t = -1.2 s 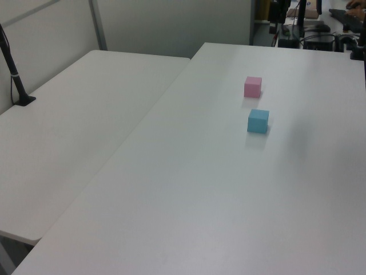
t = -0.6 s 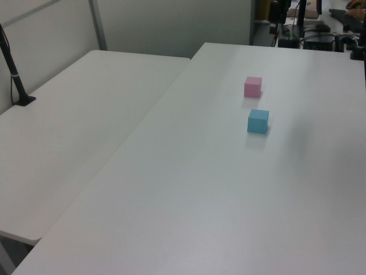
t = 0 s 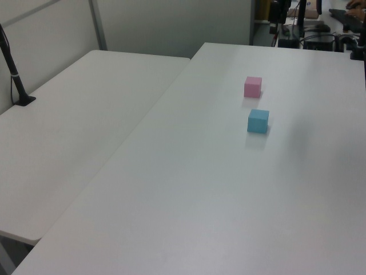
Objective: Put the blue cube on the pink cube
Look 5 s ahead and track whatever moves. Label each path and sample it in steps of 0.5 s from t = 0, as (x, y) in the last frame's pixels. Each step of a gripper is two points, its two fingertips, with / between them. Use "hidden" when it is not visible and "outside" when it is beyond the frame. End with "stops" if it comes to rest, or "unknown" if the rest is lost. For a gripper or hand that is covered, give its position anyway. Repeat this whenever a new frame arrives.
blue cube: (258, 121) (258, 121) (258, 121) (258, 121) (258, 121) (258, 121) (258, 121) (255, 117) (257, 88) (258, 67) (256, 70)
gripper: (281, 24)/(273, 34) (281, 26)/(273, 36) (282, 37)/(279, 47) (277, 70)/(274, 79) (272, 90)/(266, 100) (264, 104)/(258, 115) (263, 110)/(256, 123) (261, 114)/(256, 122) (262, 80)/(258, 86) (263, 58)/(259, 63) (259, 66)/(255, 72)

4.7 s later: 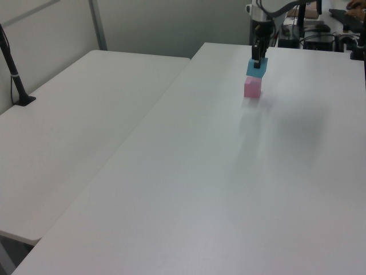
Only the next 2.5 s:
gripper: (261, 62)/(257, 68) (259, 68)/(255, 74) (260, 65)/(253, 74) (260, 51)/(250, 61) (272, 30)/(257, 37) (279, 21)/(264, 27)

